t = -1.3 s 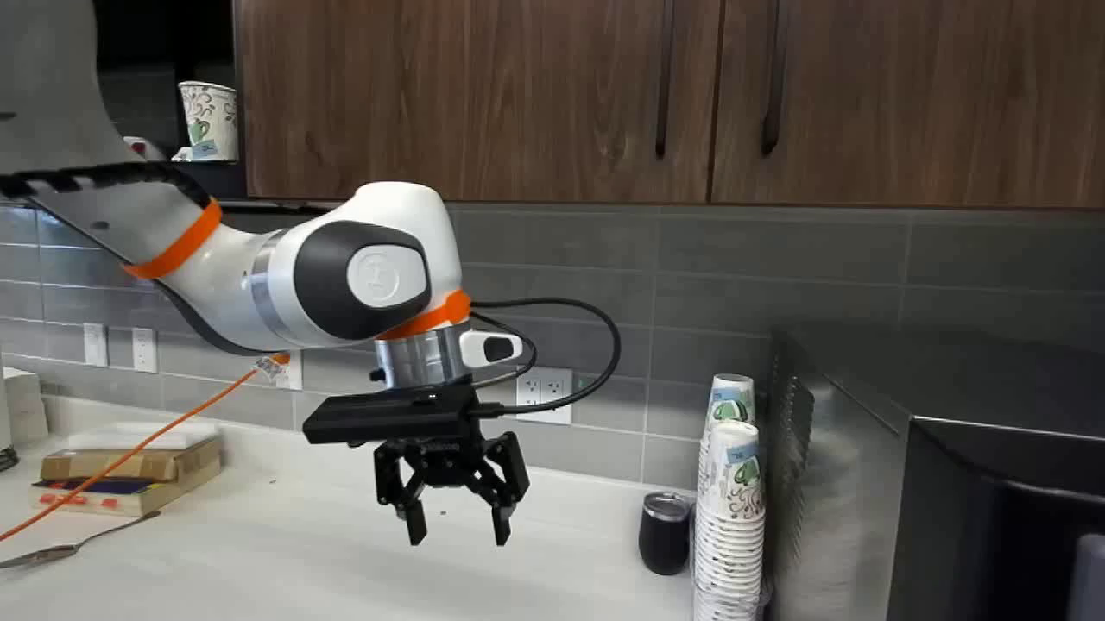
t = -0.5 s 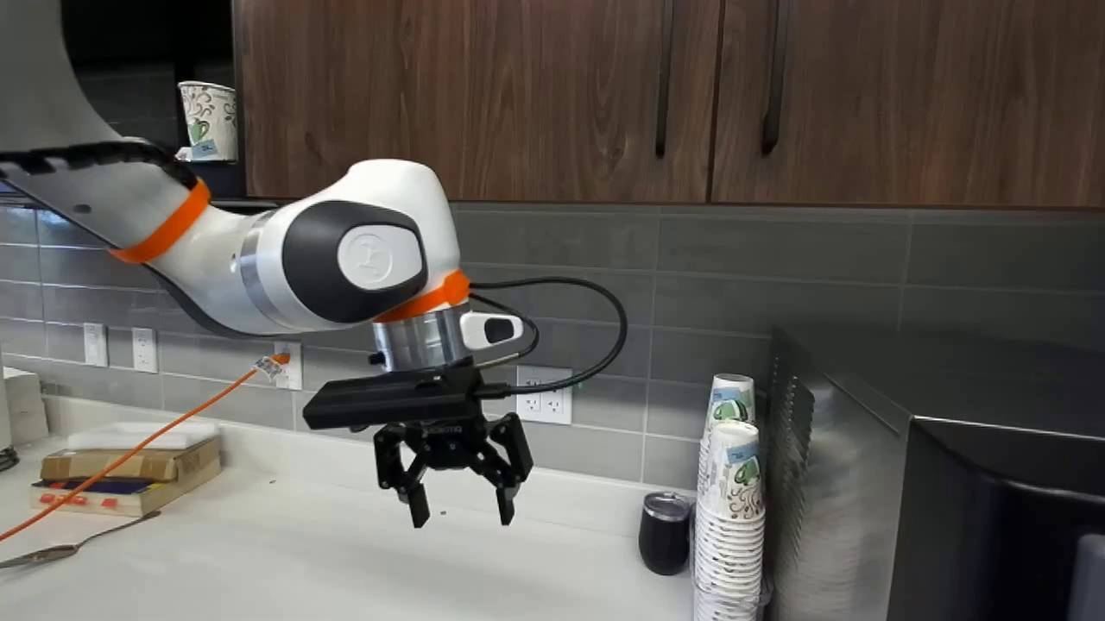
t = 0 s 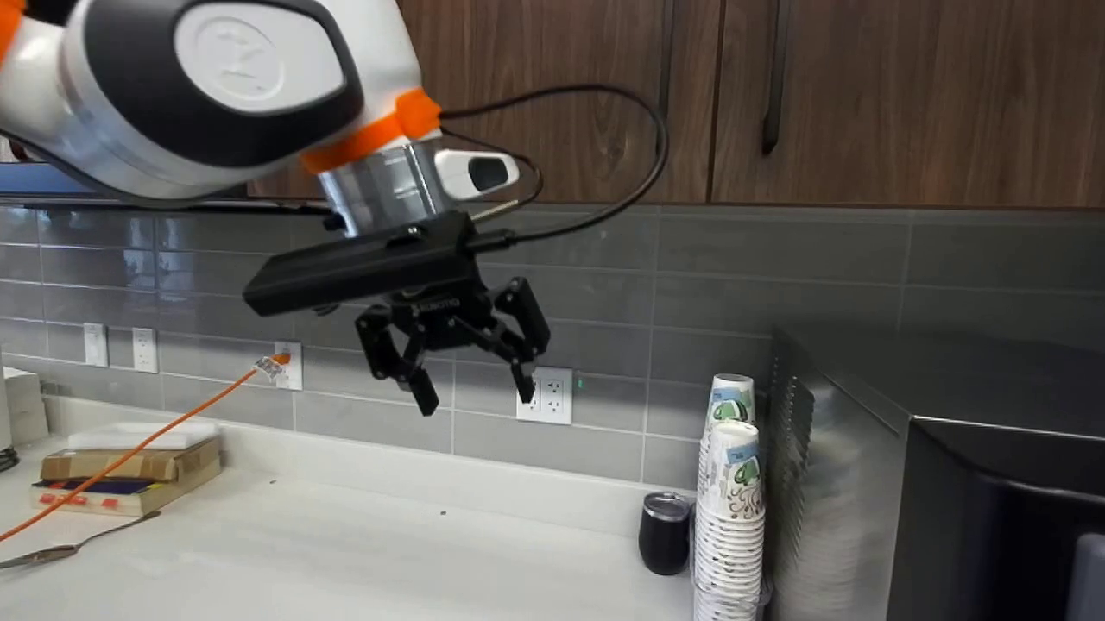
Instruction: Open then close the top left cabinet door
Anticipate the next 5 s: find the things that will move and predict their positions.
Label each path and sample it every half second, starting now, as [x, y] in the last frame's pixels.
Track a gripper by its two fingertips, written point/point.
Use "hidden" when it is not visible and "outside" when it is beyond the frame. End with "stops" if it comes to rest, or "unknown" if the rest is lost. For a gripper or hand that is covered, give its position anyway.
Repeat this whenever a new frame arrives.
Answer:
gripper: [527, 400]/[437, 412] [547, 207]/[451, 239] [594, 48]/[492, 96] outside/[550, 23] outside/[603, 17] [713, 4]/[618, 31] [705, 29]/[617, 51] [687, 47]/[648, 56] [685, 49]/[670, 52] [684, 44]/[669, 47] [679, 28]/[663, 33]

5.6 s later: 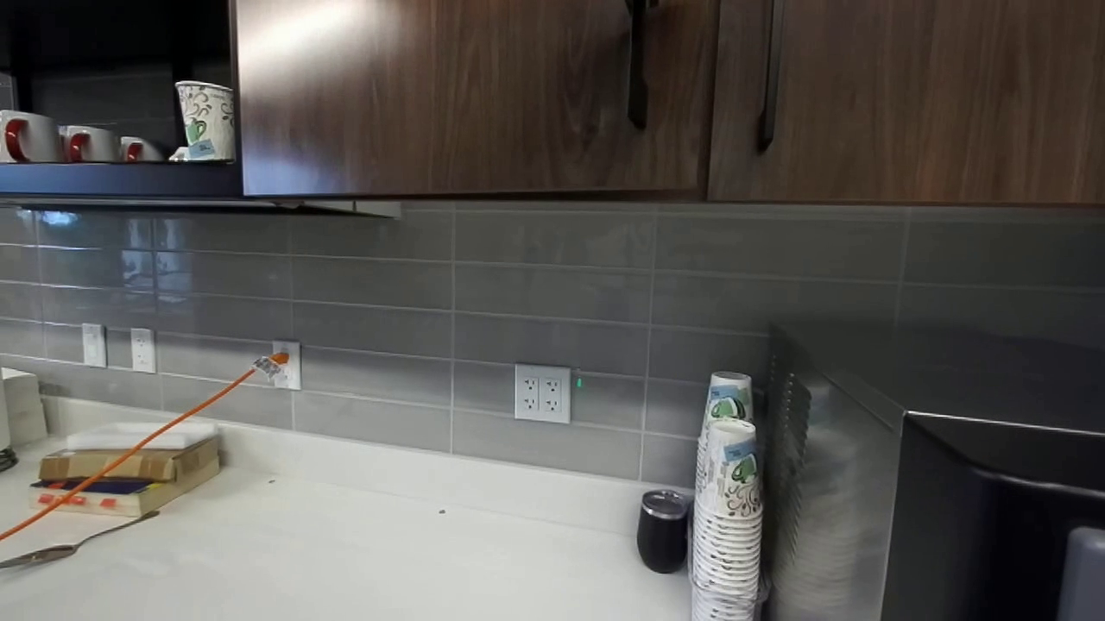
dark wood cabinet door: [471, 95] [460, 93] [438, 89] [403, 84] [369, 80] [335, 77] [316, 74] [313, 74] [324, 75] [339, 77] [371, 81]
gripper: outside/[648, 7] outside outside outside outside outside outside outside outside outside outside

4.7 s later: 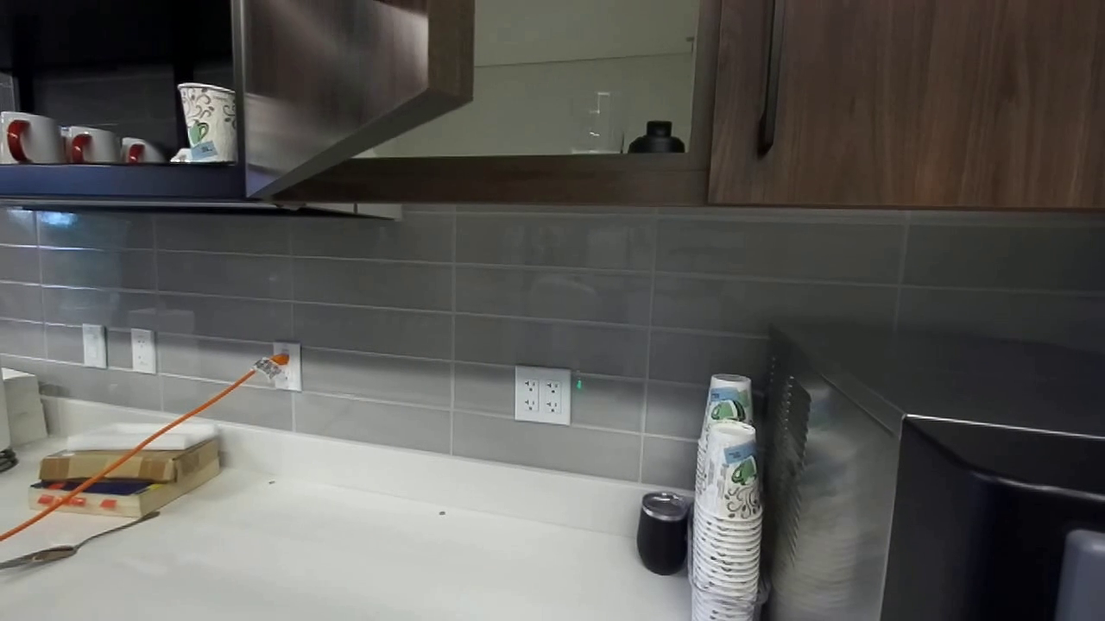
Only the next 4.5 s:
dark wood cabinet door: [344, 78] [385, 82] [426, 87] [454, 92] [467, 95] [472, 97] stops
gripper: outside outside outside [625, 7]/[608, 18] [654, 35]/[638, 43] [669, 54]/[654, 61] [676, 66]/[664, 72] [683, 64]/[626, 88] [656, 30]/[572, 66] [553, 12]/[467, 49]

